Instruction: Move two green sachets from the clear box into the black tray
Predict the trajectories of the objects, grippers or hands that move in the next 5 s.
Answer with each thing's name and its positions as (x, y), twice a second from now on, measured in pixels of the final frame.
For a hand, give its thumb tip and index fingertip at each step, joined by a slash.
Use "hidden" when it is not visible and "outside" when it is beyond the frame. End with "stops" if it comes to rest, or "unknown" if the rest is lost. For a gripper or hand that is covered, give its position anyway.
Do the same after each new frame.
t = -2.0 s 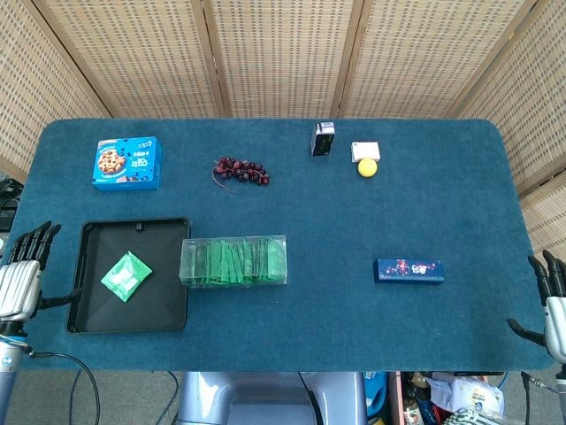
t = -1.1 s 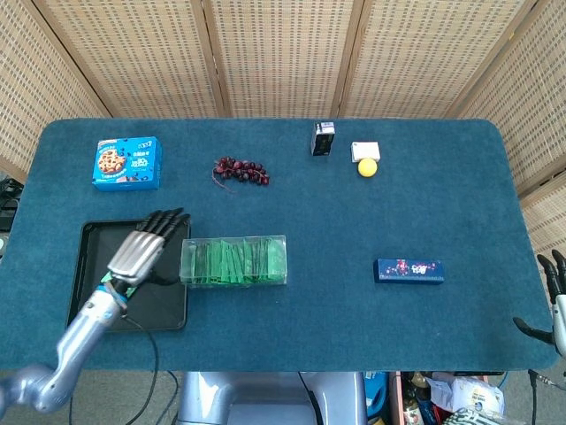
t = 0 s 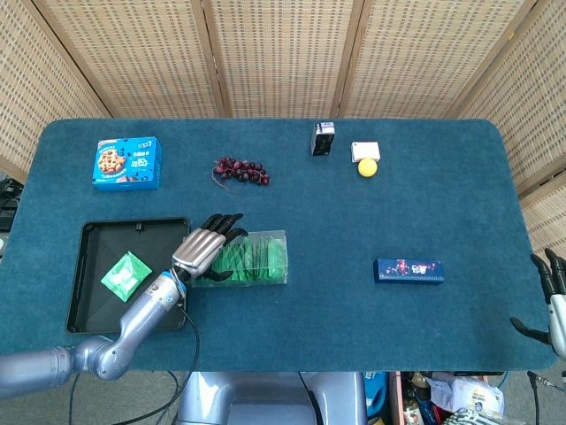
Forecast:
clear box lid: (234, 251) (234, 246) (234, 229) (234, 228) (234, 227) (233, 227) (233, 224) (232, 219) stops
left robot hand: (233, 272)/(247, 235) (226, 257)/(242, 231) (217, 228)/(231, 210) (209, 230)/(220, 218) (206, 231)/(214, 220) (205, 230)/(212, 219) (198, 225)/(209, 212) (189, 212)/(203, 192) (194, 216)/(206, 191) (221, 248)/(233, 229) (225, 264)/(235, 250)

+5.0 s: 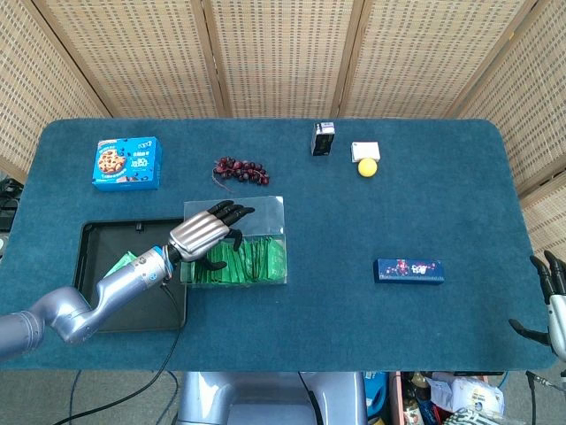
green sachet: (241, 261) (241, 261) (241, 261) (241, 261) (241, 261) (241, 261) (242, 261) (242, 260) (241, 256) (233, 239) (168, 249)
left robot hand: (225, 264)/(235, 250) (224, 259)/(233, 245) (227, 252)/(234, 243) (229, 253)/(235, 245) (232, 254)/(238, 246) (233, 254)/(238, 247) (236, 250)/(238, 247) (237, 246)/(240, 244) (234, 240)/(237, 238) (216, 221)/(219, 220) (146, 232)/(149, 228)

